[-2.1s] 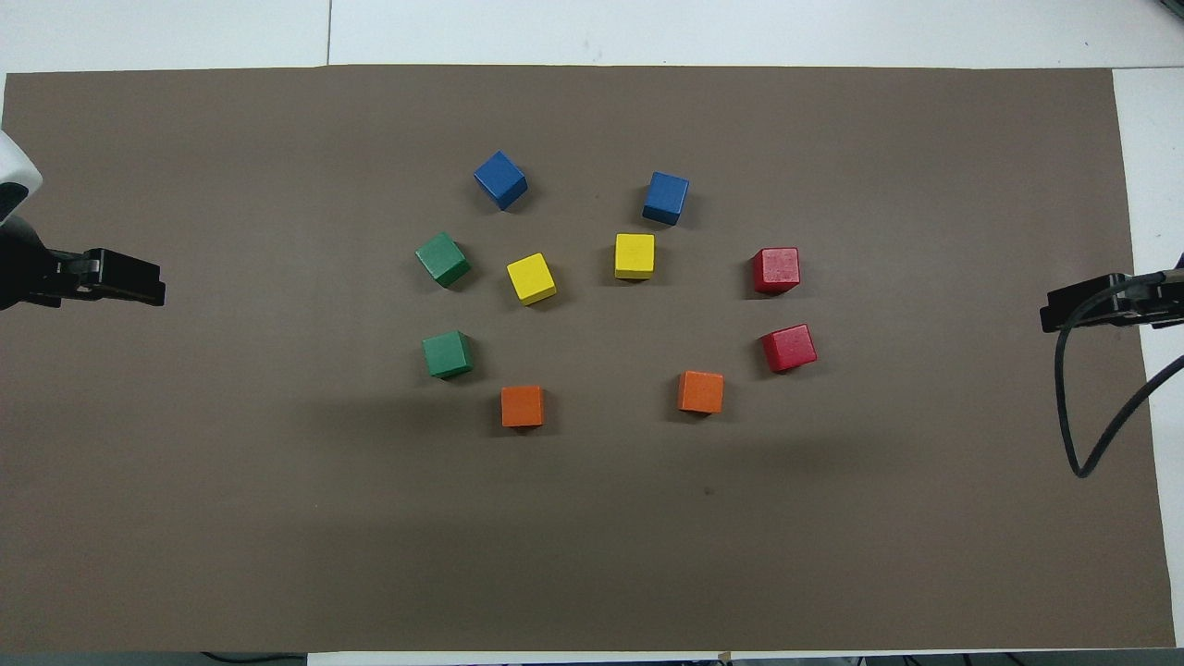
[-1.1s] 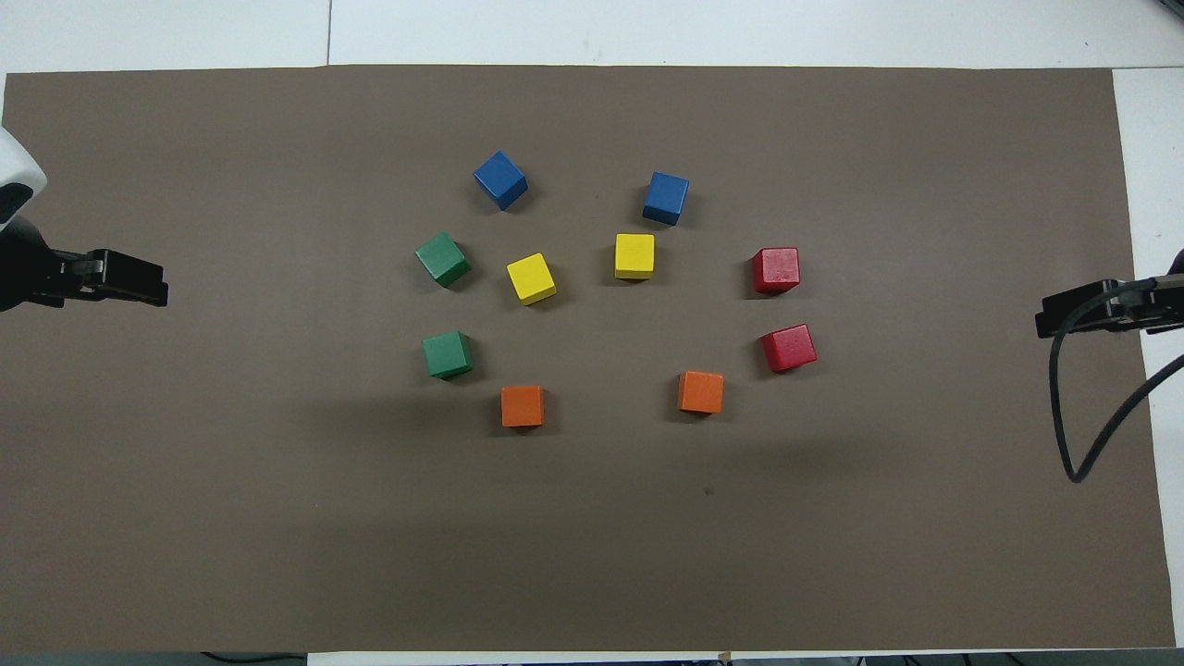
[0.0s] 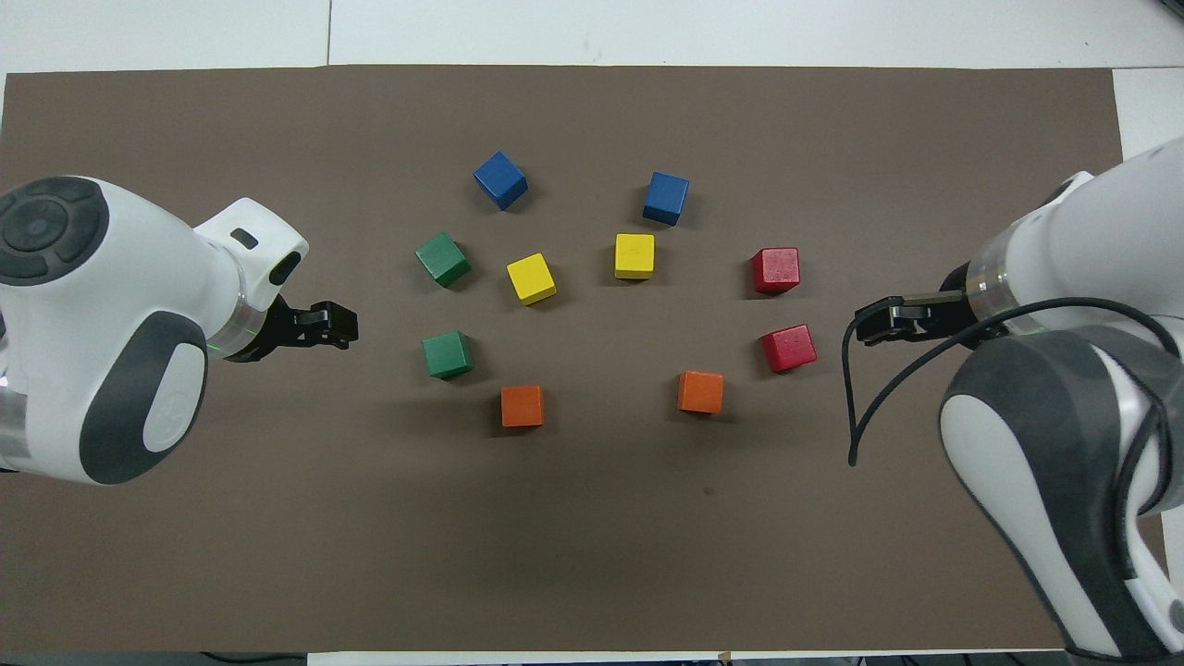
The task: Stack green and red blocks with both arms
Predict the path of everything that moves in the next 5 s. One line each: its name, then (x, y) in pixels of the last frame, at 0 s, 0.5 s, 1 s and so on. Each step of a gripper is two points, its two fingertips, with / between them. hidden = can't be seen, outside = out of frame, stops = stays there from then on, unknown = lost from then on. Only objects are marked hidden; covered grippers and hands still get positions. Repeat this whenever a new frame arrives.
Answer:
green block: (446, 353) (446, 353) (446, 353) (446, 353) (446, 353) (446, 353) (446, 353) (437, 351) (327, 336) (209, 337) (208, 349)
red block: (788, 348) (788, 348) (788, 348) (788, 348) (788, 348) (788, 348) (788, 348) (788, 348) (795, 348) (891, 306) (945, 305)
robot's left gripper: (339, 336)/(258, 349) (382, 341)/(309, 365) (423, 329)/(356, 358) (472, 337)/(408, 360) (485, 348)/(422, 369) (480, 348)/(418, 369) (478, 349)/(418, 371) (460, 347)/(425, 361) (354, 335)/(314, 346) (222, 340)/(182, 343) (225, 354)/(186, 354)
robot's right gripper: (958, 333)/(869, 334) (902, 337)/(822, 346) (883, 335)/(808, 348) (852, 335)/(782, 349) (841, 336)/(773, 350) (834, 337)/(768, 350) (826, 337)/(762, 350) (817, 335)/(760, 347) (810, 344)/(773, 348) (902, 300)/(860, 302) (967, 301)/(926, 301)

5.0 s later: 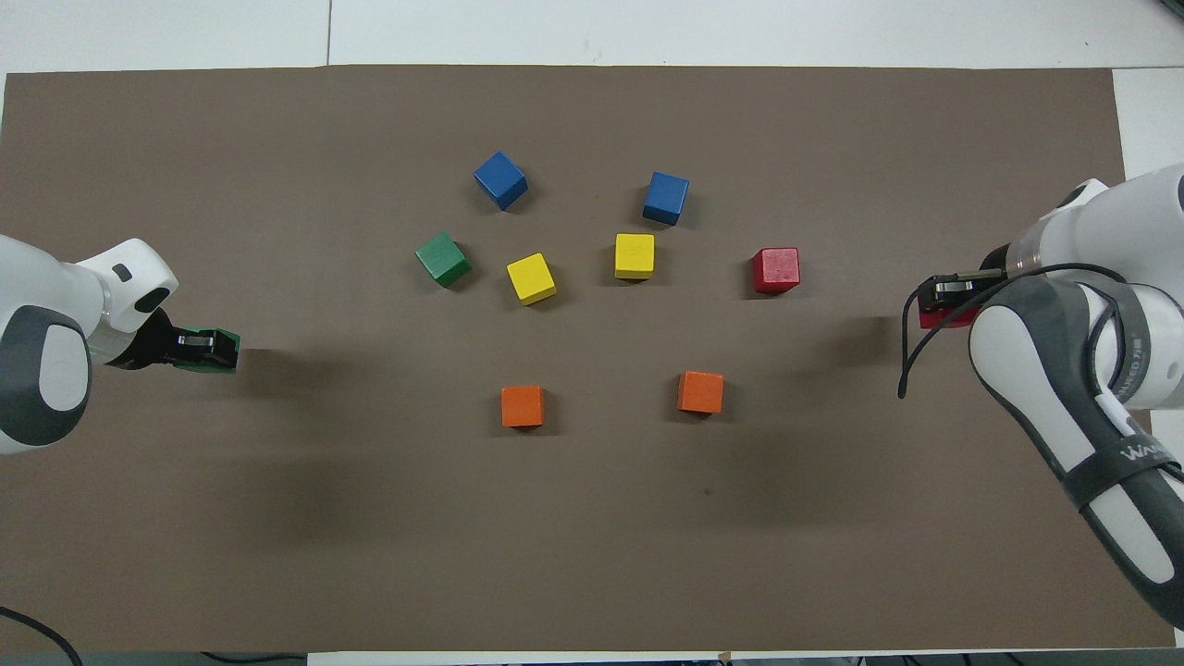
green block: (209, 350) (220, 361) (224, 366) (230, 373) stops
red block: (949, 305) (936, 305) (936, 305) (933, 307) (928, 310) (926, 309) (923, 309) (923, 309) (923, 309) (923, 309) hidden
robot's left gripper: (226, 356)/(188, 356) (236, 366)/(198, 366) (242, 367)/(204, 371) (247, 373)/(210, 378) (253, 375)/(206, 382) (251, 350)/(184, 359) (281, 278)/(212, 300) (342, 215)/(278, 252) (403, 199)/(346, 238) (428, 195)/(374, 237) (465, 229)/(415, 268)
robot's right gripper: (968, 302)/(927, 303) (953, 297)/(914, 301) (954, 297)/(916, 301) (952, 297)/(915, 302) (948, 301)/(912, 306) (947, 297)/(911, 302) (944, 298)/(908, 303) (943, 301)/(907, 306) (958, 297)/(899, 305) (942, 247)/(867, 252) (858, 241)/(782, 248)

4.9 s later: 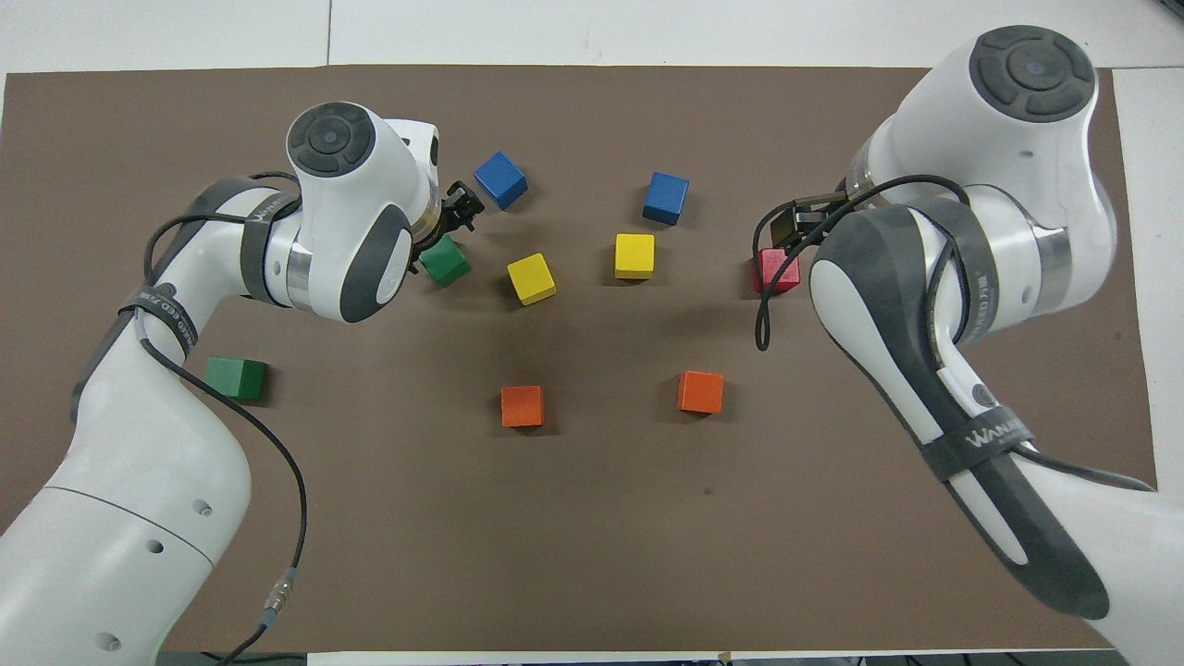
green block: (442, 259) (444, 261) (439, 263) (328, 276) (239, 319) (208, 352) (197, 366) stops
red block: (775, 270) (775, 270) (775, 270) (775, 270) (775, 270) (775, 270) (775, 269) (849, 244) (932, 262) (945, 289) (948, 298)
robot's left gripper: (462, 221)/(411, 261) (466, 231)/(416, 270) (449, 246)/(419, 268) (355, 257)/(317, 273) (247, 314)/(203, 317) (236, 350)/(194, 347) (214, 367)/(175, 364) stops
robot's right gripper: (871, 237)/(793, 244) (834, 237)/(761, 244) (849, 243)/(778, 246) (831, 253)/(761, 253) (822, 260)/(756, 261) (813, 265)/(749, 265) (794, 265)/(758, 266) (858, 229)/(817, 232) (969, 262)/(928, 269) (967, 275)/(928, 280) (966, 287)/(927, 292)

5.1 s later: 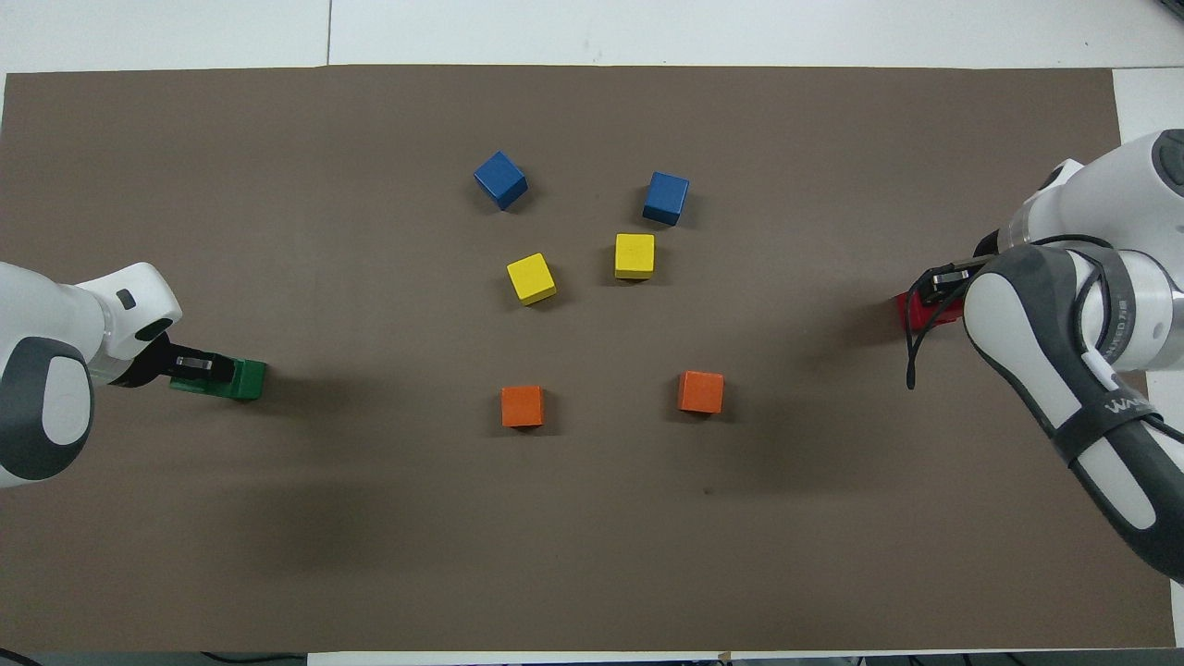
robot's left gripper: (223, 370)/(184, 365) (224, 371)/(185, 366) (225, 371)/(185, 366) (233, 370)/(166, 362) (212, 346)/(140, 339) (145, 348)/(60, 342) (101, 364)/(7, 364) (98, 324)/(2, 326) (148, 302)/(53, 305) (136, 301)/(40, 308) (136, 293)/(39, 304)
robot's right gripper: (966, 291)/(927, 296) (969, 304)/(930, 308) (968, 295)/(929, 299) (966, 298)/(927, 302) (964, 297)/(926, 301) (963, 296)/(925, 301) (962, 292)/(924, 298) (965, 292)/(921, 299) (980, 289)/(913, 300) (1023, 260)/(943, 277) (1072, 288)/(981, 307)

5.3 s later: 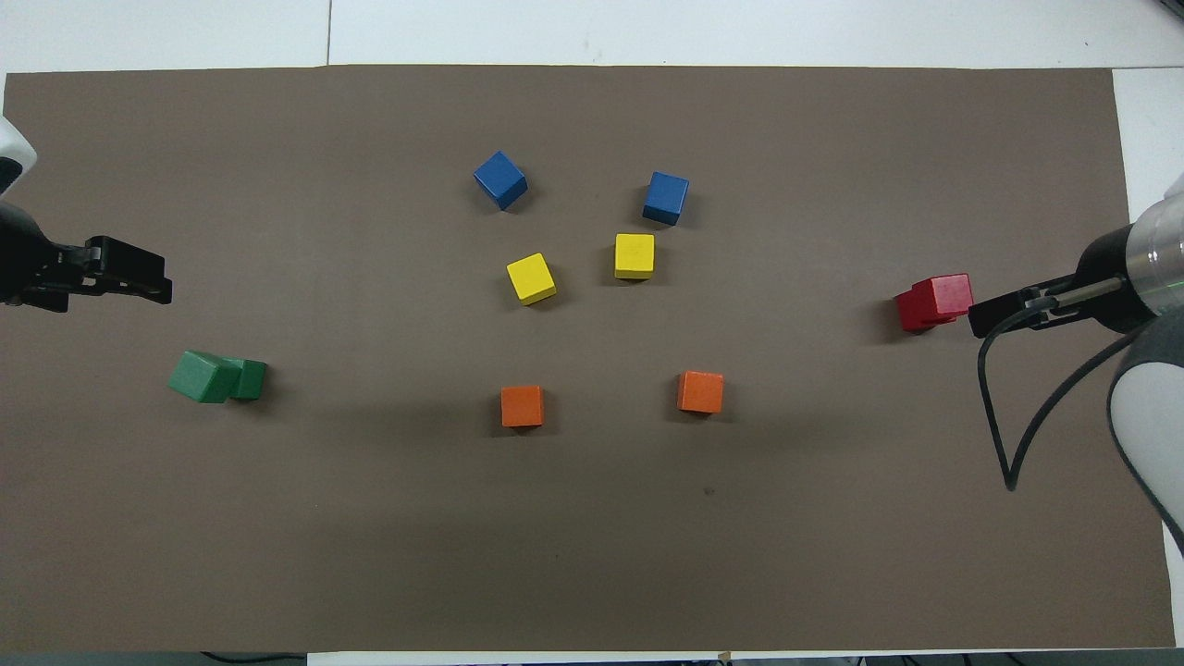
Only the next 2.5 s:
robot's right gripper: (1075, 301)/(980, 322) (1099, 304)/(1002, 322) (1124, 295)/(1025, 311) stops

